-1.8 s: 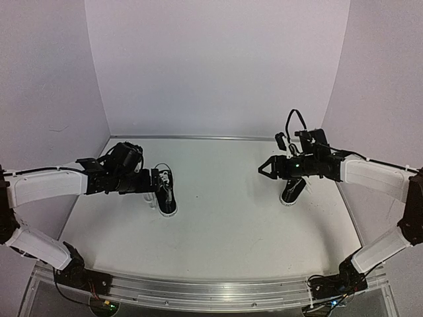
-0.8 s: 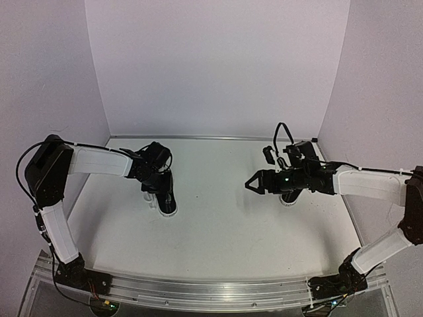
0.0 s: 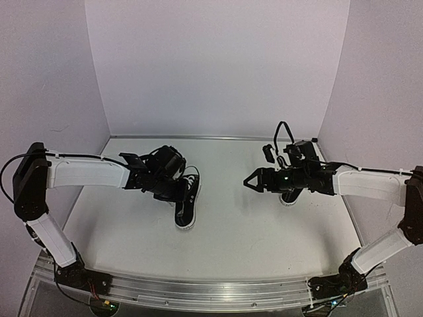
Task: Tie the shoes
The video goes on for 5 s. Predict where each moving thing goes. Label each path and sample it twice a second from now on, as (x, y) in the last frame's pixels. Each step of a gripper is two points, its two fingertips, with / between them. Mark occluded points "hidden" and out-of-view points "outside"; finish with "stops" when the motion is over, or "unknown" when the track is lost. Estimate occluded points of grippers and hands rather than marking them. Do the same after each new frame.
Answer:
black canvas sneaker: (188, 199) (197, 214) (202, 221) stops
white shoelace: (178, 192) (187, 201) (190, 206) (189, 206) (189, 206) (189, 206) (190, 206) (191, 206) (191, 204) (194, 204) (196, 203)
left gripper: (185, 196)/(181, 195) (207, 211)/(201, 206) (205, 212)/(201, 206) (180, 190)/(179, 186) (171, 185)/(166, 182) (175, 194)/(171, 193) (181, 197)/(178, 196) (183, 195)/(181, 195) (182, 177)/(180, 176) (189, 166)/(188, 165) (196, 156)/(196, 154)
right gripper: (243, 184)/(245, 181) (241, 189)/(242, 187) (231, 199)/(232, 197) (216, 203)/(217, 200) (212, 199)/(213, 196) (213, 199)/(214, 196) (213, 199)/(214, 196) (213, 199)/(214, 196) (212, 196)/(213, 194) (204, 182)/(205, 179) (196, 167)/(198, 164)

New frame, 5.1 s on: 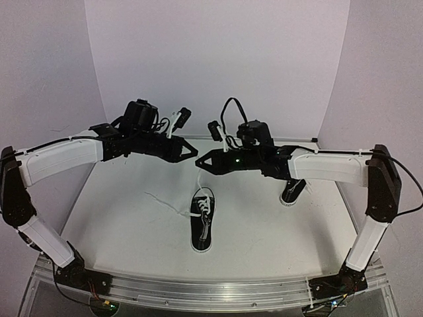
white shoelace: (197, 203) (201, 205) (204, 206) (205, 206) (205, 206) (201, 208) (192, 210) (185, 212) stops
left gripper: (198, 154)/(198, 151) (176, 177)/(175, 173) (161, 199)/(155, 195) (161, 201)/(150, 200) (162, 199)/(158, 199) (159, 200)/(157, 198) (156, 200)/(155, 198) (155, 201)/(155, 199) (166, 202)/(165, 200) (177, 195)/(176, 193) (177, 194)/(176, 192)
right gripper: (195, 164)/(196, 161) (216, 164)/(217, 162) (233, 170)/(234, 168) (238, 173)/(239, 171) (238, 174)/(239, 172) (223, 179)/(223, 177) (189, 189)/(190, 187) (170, 194)/(171, 191) (200, 184)/(201, 181) (203, 203)/(202, 200) (204, 204)/(203, 202)

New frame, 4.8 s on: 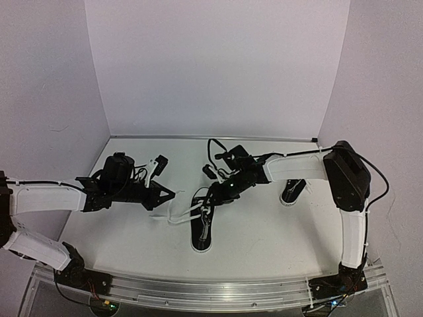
white shoelace: (186, 213) (188, 211) (190, 212) (192, 214) (198, 216) (200, 217) stops
left gripper: (175, 195)/(174, 193) (180, 193)/(179, 192) (190, 200)/(190, 198) (198, 208)/(197, 206) (198, 221)/(198, 218) (202, 223)/(201, 220) (204, 223)/(203, 220) (205, 222)/(205, 219) stops
right gripper: (204, 205)/(203, 203) (204, 203)/(203, 201) (204, 204)/(203, 202) (204, 205)/(203, 203) (204, 205)/(203, 203) (205, 206)/(204, 204) (209, 212)/(209, 209) (213, 218)/(213, 215) (217, 223)/(218, 220) (214, 228)/(214, 225) (211, 227)/(211, 224)

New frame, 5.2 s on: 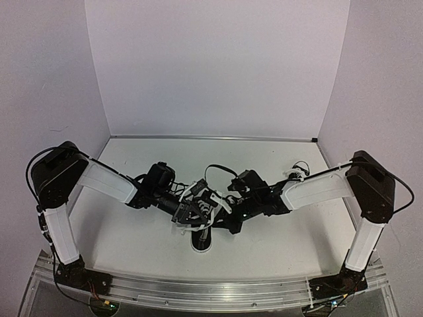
white shoelace: (202, 217) (201, 218) (202, 218) (202, 218) (202, 218) (202, 218) (202, 218) (203, 216) (203, 210) stops
left gripper: (208, 223)/(207, 220) (195, 206)/(195, 203) (182, 216)/(182, 212) (176, 226)/(177, 222) (171, 228)/(175, 222) (174, 239)/(178, 234) (179, 235)/(183, 231) (182, 222)/(183, 220) (171, 200)/(171, 197) (151, 188)/(151, 185) (142, 192)/(141, 190)
right gripper: (210, 226)/(210, 223) (216, 226)/(217, 224) (221, 226)/(221, 224) (222, 224)/(223, 222) (223, 224)/(223, 222) (221, 223)/(222, 221) (221, 223)/(222, 221) (224, 222)/(225, 220) (240, 218)/(241, 216) (271, 215)/(272, 213) (284, 223)/(285, 221)

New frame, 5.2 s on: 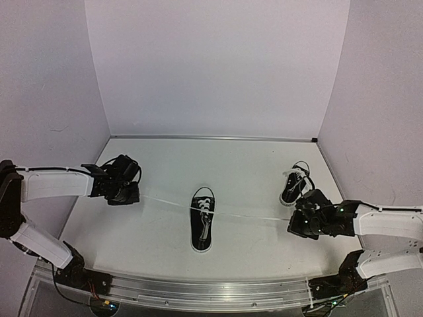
white shoelace: (206, 209) (205, 210) (206, 212) (207, 211) (208, 212) (208, 213) (208, 213) (208, 213) (208, 213) (210, 213) (213, 214)
left gripper: (139, 197)/(138, 195) (131, 198)/(129, 196) (145, 203)/(143, 201) (148, 186)/(147, 183) (154, 191)/(154, 187) (162, 198)/(162, 194) (178, 209)/(177, 202) (185, 211)/(183, 200) (188, 212)/(187, 206) (190, 208)/(189, 206) (193, 199)/(193, 197)
right gripper: (288, 229)/(289, 227) (288, 229)/(289, 227) (274, 230)/(275, 227) (257, 218)/(258, 214) (257, 204)/(258, 200) (258, 191)/(260, 187) (248, 197)/(250, 194) (247, 197)/(249, 193) (247, 197)/(249, 193) (244, 198)/(246, 195) (227, 203)/(228, 200)

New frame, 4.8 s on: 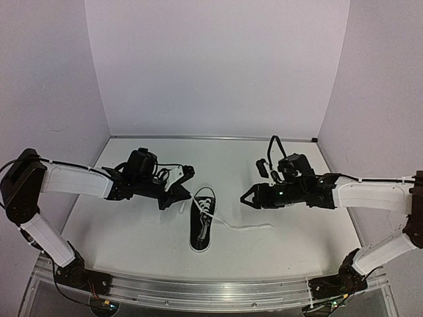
left gripper: (192, 197)/(191, 195) (196, 203)/(196, 201) (196, 203)/(195, 201) (195, 203)/(194, 201) (194, 210)/(191, 201) (196, 215)/(193, 202) (198, 215)/(196, 203) (198, 215)/(195, 203) (198, 212)/(195, 201) (203, 210)/(200, 201) (207, 209)/(205, 206)
right gripper: (240, 201)/(241, 197) (202, 207)/(203, 203) (197, 203)/(198, 199) (195, 202)/(196, 200) (197, 201)/(198, 199) (199, 200)/(200, 198) (201, 200)/(202, 198) stops

